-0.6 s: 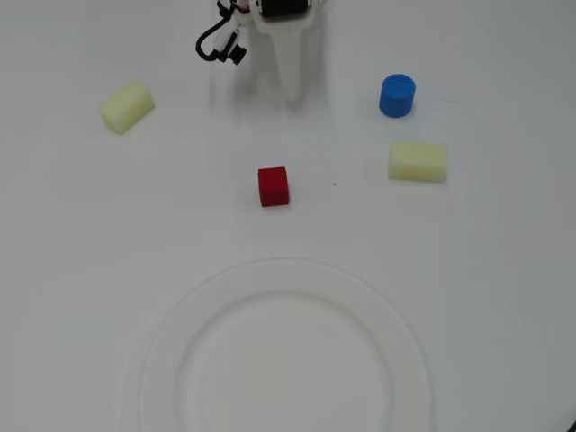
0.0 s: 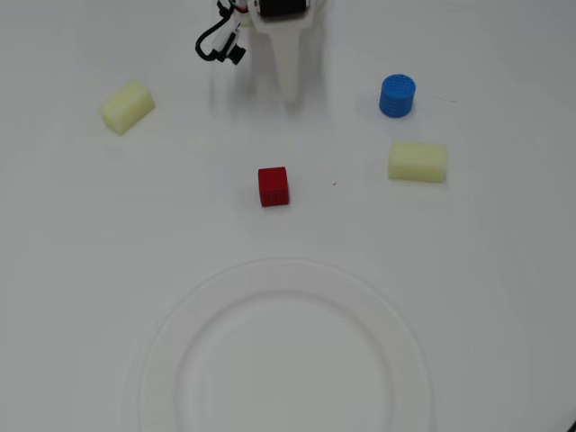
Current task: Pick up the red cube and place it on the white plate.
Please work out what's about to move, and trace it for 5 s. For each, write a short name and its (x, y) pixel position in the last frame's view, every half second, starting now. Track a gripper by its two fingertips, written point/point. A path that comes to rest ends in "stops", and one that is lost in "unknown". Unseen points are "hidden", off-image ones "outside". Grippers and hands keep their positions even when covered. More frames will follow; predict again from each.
red cube: (274, 186) (274, 186) (274, 186) (273, 186) (271, 183) (269, 179) (286, 242) (300, 346) (305, 360) (312, 349) (317, 341)
gripper: (289, 92)/(289, 92) (289, 81)/(289, 81) (302, 111)/(304, 137) (276, 149)/(280, 197) (276, 170)/(279, 189) (275, 172)/(275, 176) (291, 229)/(293, 231) (312, 355)/(313, 360) (319, 324)/(320, 329) (315, 284)/(328, 351) (317, 101)/(329, 156)

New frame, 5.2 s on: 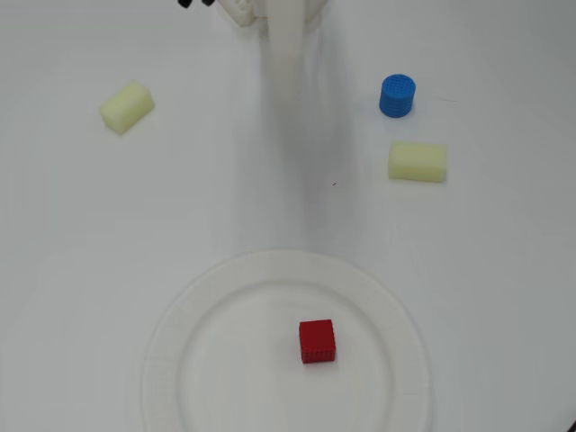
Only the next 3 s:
gripper: (290, 43)/(291, 93) (280, 72)/(278, 97) (293, 100)/(298, 124) (299, 95)/(299, 96) (290, 94)/(290, 94) stops

